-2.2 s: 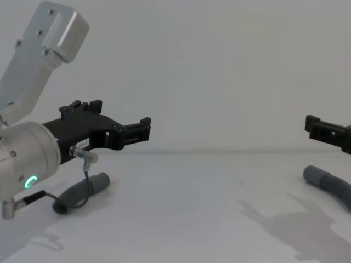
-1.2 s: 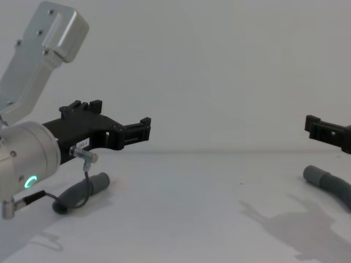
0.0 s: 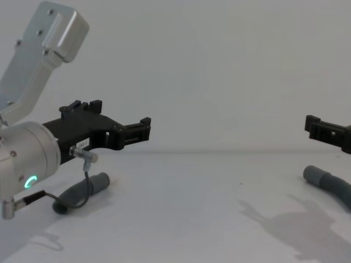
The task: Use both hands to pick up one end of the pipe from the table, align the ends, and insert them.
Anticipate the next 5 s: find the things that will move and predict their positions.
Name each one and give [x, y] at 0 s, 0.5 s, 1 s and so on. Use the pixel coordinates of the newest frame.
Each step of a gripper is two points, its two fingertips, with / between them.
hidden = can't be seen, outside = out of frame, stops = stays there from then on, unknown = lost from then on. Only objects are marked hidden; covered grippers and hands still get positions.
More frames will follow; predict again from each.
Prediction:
robot's left gripper: [101, 104]/[146, 123] [101, 104]/[146, 123] [101, 104]/[146, 123] [102, 105]/[147, 122] [94, 104]/[136, 117] [83, 97]/[124, 108] [79, 107]/[118, 118] [76, 129]/[114, 139] [73, 149]/[111, 159] [69, 155]/[107, 165] [76, 164]/[112, 173]

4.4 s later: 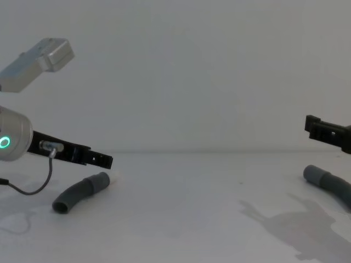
robot's left gripper: [69, 154]/[108, 163] [74, 162]/[110, 172] [80, 162]/[114, 172] [77, 160]/[111, 172] [79, 171]/[114, 183] [77, 178]/[112, 190] [75, 180]/[111, 193] [80, 183]/[106, 192] [86, 185]/[98, 189] stops
robot's right gripper: [307, 120]/outside [307, 120]/outside [307, 120]/outside [307, 120]/outside [307, 120]/outside [307, 120]/outside [307, 120]/outside [307, 120]/outside [307, 120]/outside [307, 120]/outside [301, 124]/[350, 114]

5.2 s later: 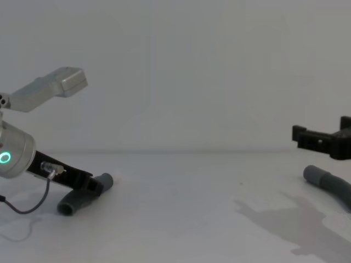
robot's right gripper: [293, 132]/[339, 121] [277, 150]/[316, 137] [280, 155]/[319, 141] [304, 160]/[343, 151] [305, 164]/[343, 159] [306, 164]/[343, 160] [315, 176]/outside [319, 187]/outside [320, 191]/outside [327, 190]/[350, 184] [335, 188]/[344, 186]

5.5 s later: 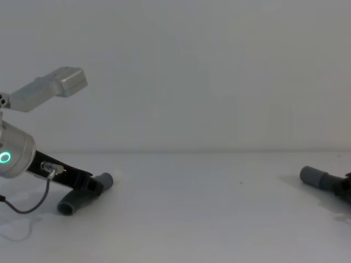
gray hose with white connector: [88, 191] [88, 191] [88, 191] [92, 188] [95, 184] [101, 178] [119, 161] [137, 148] [146, 134] [150, 129] [153, 131]
gray hose with open socket: [336, 185] [336, 185] [336, 185] [336, 185] [336, 185] [336, 185] [337, 182] [341, 164] [347, 140] [349, 131] [350, 129]
robot's left gripper: [86, 185]/[97, 189] [86, 185]/[97, 189] [86, 185]/[97, 189] [86, 185]/[97, 189] [86, 186]/[97, 190] [100, 173]/[110, 177] [121, 156]/[130, 161] [140, 141]/[147, 149] [149, 126]/[154, 136] [153, 120]/[155, 132] [154, 124]/[155, 138]
robot's right gripper: [336, 188]/[344, 186] [336, 188]/[344, 186] [336, 188]/[344, 186] [336, 188]/[344, 186] [336, 188]/[344, 186] [336, 188]/[344, 186] [337, 186]/[344, 184] [341, 166]/[348, 162] outside outside outside

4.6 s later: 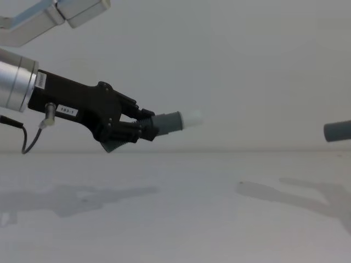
gray hose with white connector: [150, 128] [153, 131] [157, 131] stops
gray hose with open socket: [350, 129] [350, 128] [349, 121] [336, 112] [315, 112] [292, 114] [280, 110] [272, 107] [266, 109] [262, 112] [261, 111]
robot's left gripper: [153, 120]/[155, 132] [155, 124]/[156, 138] [160, 121]/[160, 136] stops
robot's right gripper: outside outside outside [340, 115]/[340, 106] [310, 121]/[309, 112] [291, 120]/[290, 111] [281, 114]/[280, 104] [271, 111]/[270, 102] [267, 114]/[266, 106] [262, 116]/[261, 107] [262, 115]/[261, 106]

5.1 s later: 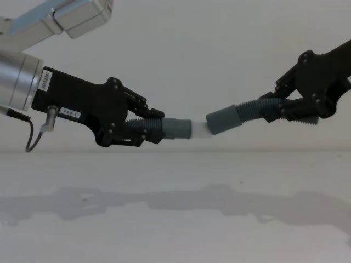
gray hose with open socket: [262, 111] [262, 110] [265, 112] [264, 109] [262, 105] [271, 99] [281, 97] [279, 111] [278, 124] [276, 129] [274, 130]
robot's right gripper: [262, 114]/[261, 106] [262, 112]/[261, 104] [265, 116]/[264, 108] [268, 112]/[267, 105] [260, 104]/[259, 98] [269, 103]/[269, 97] [279, 99]/[279, 93] [273, 114]/[273, 109] [276, 126]/[276, 121] [274, 134]/[274, 128] [273, 134]/[272, 128]

